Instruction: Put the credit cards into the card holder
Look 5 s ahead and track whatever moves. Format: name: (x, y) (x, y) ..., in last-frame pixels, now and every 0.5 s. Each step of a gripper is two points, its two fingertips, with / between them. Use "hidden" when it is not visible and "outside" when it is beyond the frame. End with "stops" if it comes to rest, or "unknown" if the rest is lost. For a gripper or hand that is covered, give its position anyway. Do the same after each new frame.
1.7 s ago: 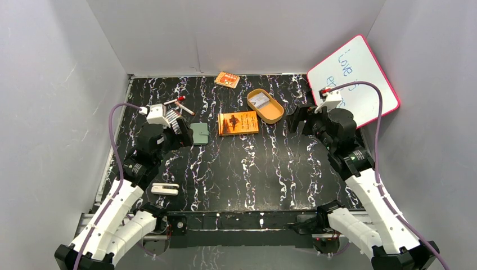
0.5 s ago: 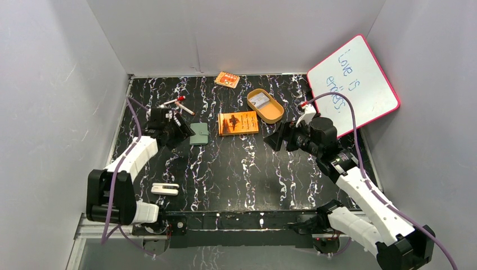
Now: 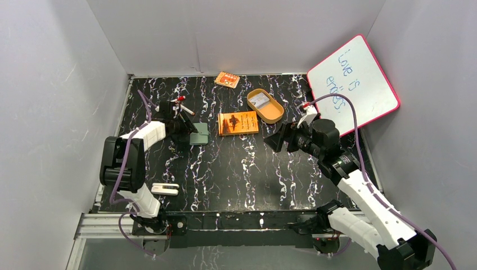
green card holder: (199, 134) (203, 141) (208, 148) (212, 158) (217, 168) stops
robot's left gripper: (186, 140)/(197, 132) (192, 140)/(196, 136) (199, 150)/(200, 150) (208, 174)/(209, 173) (206, 175)/(211, 171) (207, 173)/(210, 170) (211, 172)/(212, 171) stops
robot's right gripper: (265, 139)/(279, 136) (266, 138)/(281, 136) (268, 141)/(283, 138) (251, 163)/(264, 158) (228, 172)/(240, 167) (217, 169)/(226, 165) (215, 168)/(224, 165) (216, 165)/(224, 162) (218, 166)/(225, 162) (220, 166)/(222, 164) (222, 164)/(222, 164)

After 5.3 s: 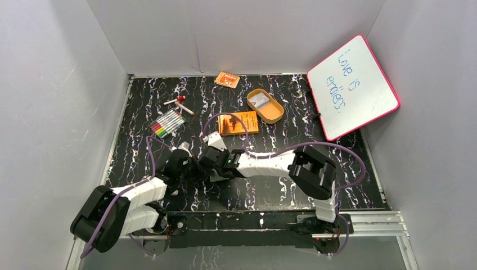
green card holder: (218, 169) (221, 169) (221, 169) (221, 169) (221, 169) (223, 169) (231, 170) (240, 177) (241, 179) (252, 179) (259, 180)
robot's left gripper: (212, 172)/(213, 171) (213, 171)/(214, 170) (214, 171)/(215, 170) (214, 171)/(215, 170) (214, 171)/(215, 170) (214, 171)/(215, 170) (209, 171)/(221, 163) (216, 176)/(227, 170) (229, 176)/(239, 173) stops
robot's right gripper: (225, 165)/(225, 165) (240, 164)/(243, 164) (230, 168)/(243, 166) (229, 169)/(238, 167) (236, 167)/(237, 167) (234, 171)/(234, 171) (239, 164)/(239, 164) (247, 172)/(247, 172) (260, 174)/(260, 174) (276, 183)/(276, 183) (277, 185)/(277, 185)

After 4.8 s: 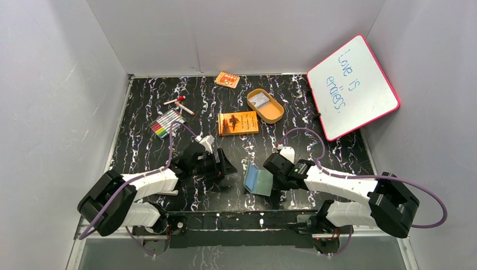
green card holder: (259, 180) (259, 180) (258, 179) (257, 179) (254, 178) (250, 175) stops
robot's left gripper: (225, 174)/(237, 170) (232, 169)/(244, 167) (242, 173)/(249, 172) (246, 173)/(247, 173) (242, 173)/(243, 173) (236, 170)/(237, 170) (235, 171)/(236, 171) stops
robot's right gripper: (277, 186)/(277, 186) (277, 185)/(277, 185) (277, 184)/(277, 184) (277, 183)/(277, 183) (265, 174)/(278, 174) (237, 172)/(248, 170) (236, 172)/(246, 170) (237, 176)/(247, 174) (236, 178)/(247, 176) (245, 177)/(250, 176) (248, 173)/(259, 171)

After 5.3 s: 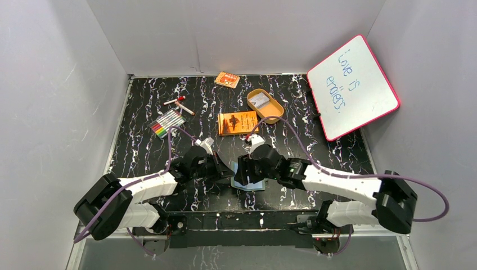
robot's right gripper: (235, 177)/(246, 173) (234, 178)/(247, 174) (235, 179)/(245, 176) (241, 180)/(252, 178) (249, 180)/(261, 179) (248, 173)/(257, 171) (233, 181)/(245, 177) (233, 181)/(244, 178) (234, 180)/(246, 177) (237, 182)/(249, 178) (229, 184)/(242, 179)

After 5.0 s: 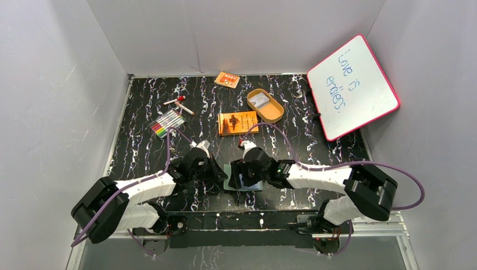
robot's left gripper: (226, 177)/(227, 176) (213, 174)/(224, 169) (209, 162)/(222, 157) (209, 161)/(222, 156) (228, 159)/(231, 157) (231, 174)/(232, 173) (230, 178)/(231, 178) (236, 171)/(237, 171) (237, 168)/(238, 168) (236, 169)/(238, 169) (231, 167)/(239, 164)
robot's right gripper: (229, 184)/(242, 179) (222, 184)/(234, 179) (232, 176)/(243, 172) (227, 183)/(238, 178) (226, 184)/(236, 179) (228, 185)/(238, 180) (241, 182)/(251, 180) (244, 182)/(253, 181) (254, 174)/(262, 175) (260, 176)/(263, 177) (260, 176)/(264, 176)

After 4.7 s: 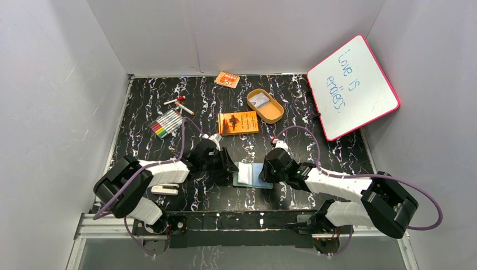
robot's left gripper: (232, 171)/(238, 169) (236, 162)/(242, 160) (240, 169)/(242, 169) stops
robot's right gripper: (260, 176)/(263, 176) (260, 176)/(263, 176) (257, 176)/(261, 176) (250, 175)/(256, 175) (253, 171)/(261, 171) (263, 173)/(268, 174) (266, 174)/(270, 174) (265, 175)/(270, 175) (262, 174)/(268, 175) (256, 173)/(266, 173) (251, 173)/(259, 173)

